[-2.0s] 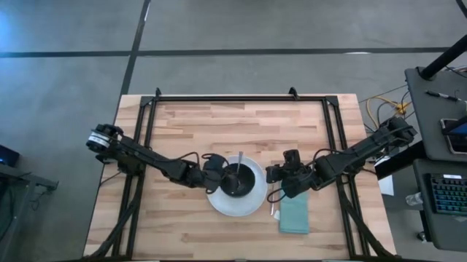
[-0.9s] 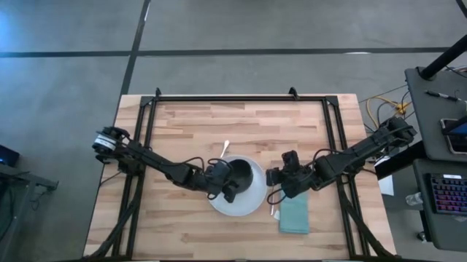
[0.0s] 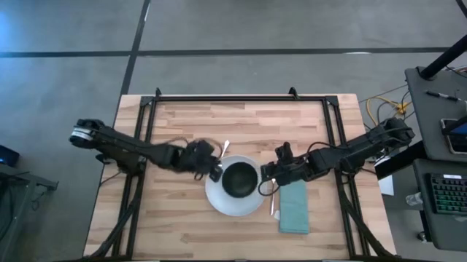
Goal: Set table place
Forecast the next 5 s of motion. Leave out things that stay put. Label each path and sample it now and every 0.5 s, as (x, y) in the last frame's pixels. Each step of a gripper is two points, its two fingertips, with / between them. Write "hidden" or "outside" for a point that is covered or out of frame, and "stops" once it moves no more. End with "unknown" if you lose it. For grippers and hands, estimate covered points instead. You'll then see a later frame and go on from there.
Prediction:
black bowl: (239, 180) (242, 181) (243, 180) (246, 175) (251, 169) (253, 167) (253, 167) (253, 167) (253, 167) (251, 168) (247, 172)
white plate: (236, 186) (236, 186) (236, 186) (240, 182) (246, 177) (248, 176) (248, 175) (248, 175) (247, 176) (246, 177) (240, 180)
robot's left gripper: (217, 158)/(220, 160) (216, 153)/(221, 156) (220, 153)/(226, 156) (222, 156)/(226, 158) (226, 156)/(227, 156) (227, 154)/(227, 155) (227, 149)/(227, 149) (226, 150)/(226, 150) (226, 150)/(226, 150) (226, 150)/(226, 150) (222, 147)/(222, 148)
robot's right gripper: (264, 168)/(267, 167) (264, 165)/(267, 164) (264, 165)/(267, 164) (265, 165)/(268, 164) (265, 165)/(268, 164) (266, 165)/(269, 164) (283, 165)/(283, 165) (282, 158)/(282, 158) (279, 156)/(279, 156) (270, 163)/(270, 163) (270, 176)/(270, 176)

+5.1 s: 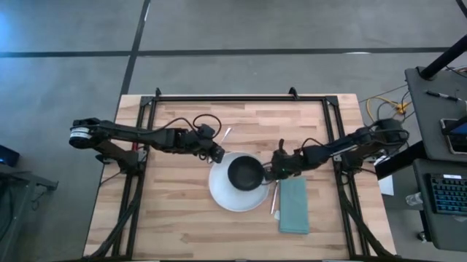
metal spoon: (220, 145) (216, 147) (216, 148) (217, 148) (211, 142) (194, 128) (193, 126) (192, 124) (192, 126) (197, 128) (207, 129)
black bowl: (246, 173) (245, 173) (243, 174) (238, 177) stops
robot's left gripper: (220, 146)/(220, 147) (217, 147)/(218, 148) (215, 151)/(215, 151) (215, 151)/(215, 151) (226, 153)/(226, 153) (209, 145)/(209, 145) (192, 127)/(197, 131) (187, 123)/(194, 130) (189, 125)/(192, 129) (189, 129)/(189, 129) (195, 128)/(195, 128)
robot's right gripper: (269, 176)/(269, 176) (267, 161)/(267, 161) (257, 165)/(257, 165) (249, 167)/(249, 167) (252, 157)/(252, 157) (253, 155)/(253, 155) (253, 159)/(253, 159) (253, 162)/(253, 162) stops

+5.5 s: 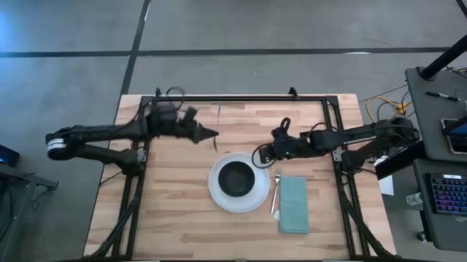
metal spoon: (217, 129) (220, 161) (226, 173) (230, 173) (232, 173) (232, 172) stops
robot's left gripper: (217, 132)/(217, 132) (220, 165)/(220, 165) (227, 176)/(227, 176) (230, 176)/(230, 176) (233, 177)/(233, 177) (233, 175)/(233, 175) (233, 173)/(233, 173) (234, 169)/(234, 169) (236, 169)/(236, 170) (234, 172)/(231, 174) (217, 176)/(213, 179)
robot's right gripper: (261, 152)/(261, 152) (248, 150)/(248, 150) (235, 153)/(237, 153) (232, 159)/(234, 157) (228, 162)/(229, 160) (229, 164)/(230, 162) (229, 164)/(230, 163) (230, 164)/(230, 164) (231, 164)/(231, 164) (232, 163)/(232, 163) (232, 167)/(232, 167)

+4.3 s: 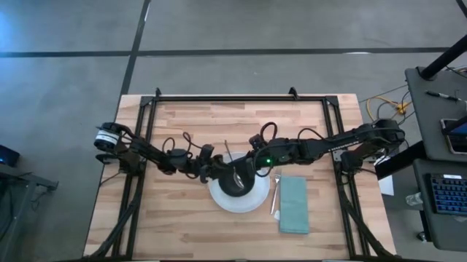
metal spoon: (233, 167) (235, 168) (231, 171) (229, 173) stops
robot's left gripper: (236, 169)/(234, 171) (224, 178)/(221, 181) (203, 166)/(197, 169) (201, 164)/(195, 167) (191, 157)/(184, 161) (190, 156)/(182, 160) (192, 157)/(184, 161) (193, 158)/(186, 162) (191, 174)/(181, 179) (195, 171)/(189, 178) (195, 170)/(190, 176)
robot's right gripper: (231, 163)/(231, 163) (233, 166)/(233, 166) (228, 171)/(228, 171) (226, 172)/(226, 172) (228, 172)/(229, 172) (229, 175)/(231, 172) (228, 174)/(230, 171) (225, 161)/(227, 159) (242, 170)/(241, 165) (263, 162)/(262, 159) (260, 167)/(261, 165)

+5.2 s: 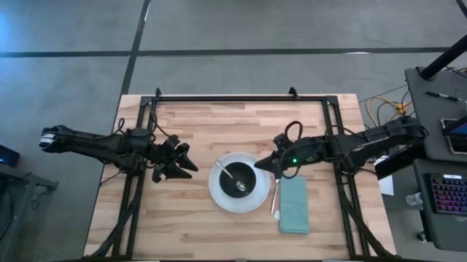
robot's right gripper: (255, 167)/(256, 166) (278, 176)/(278, 175) (282, 185)/(282, 185) (279, 188)/(279, 188) (278, 185)/(278, 185) (275, 174)/(275, 174) (276, 177)/(276, 177) (278, 184)/(278, 184) (273, 176)/(273, 176) (275, 178)/(275, 178) (278, 177)/(278, 177)

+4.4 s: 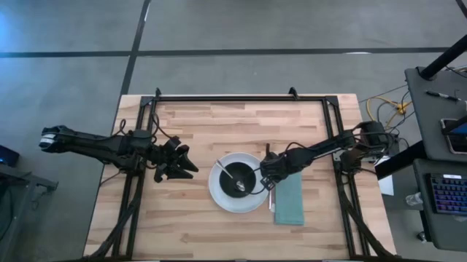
folded teal napkin: (289, 196) (291, 201) (293, 205) stops
robot's left gripper: (197, 170)/(192, 176) (197, 170)/(192, 176) (197, 170)/(192, 176) (197, 171)/(192, 176) (193, 174)/(187, 175) (175, 164)/(165, 168) (173, 151)/(167, 158) (181, 166)/(176, 172) (180, 172)/(178, 178) stops
robot's right gripper: (275, 177)/(275, 177) (277, 177)/(277, 177) (279, 185)/(279, 185) (273, 186)/(273, 186) (272, 161)/(272, 161) (290, 155)/(290, 155) (305, 160)/(305, 160) (302, 166)/(302, 166) (297, 172)/(297, 172) stops

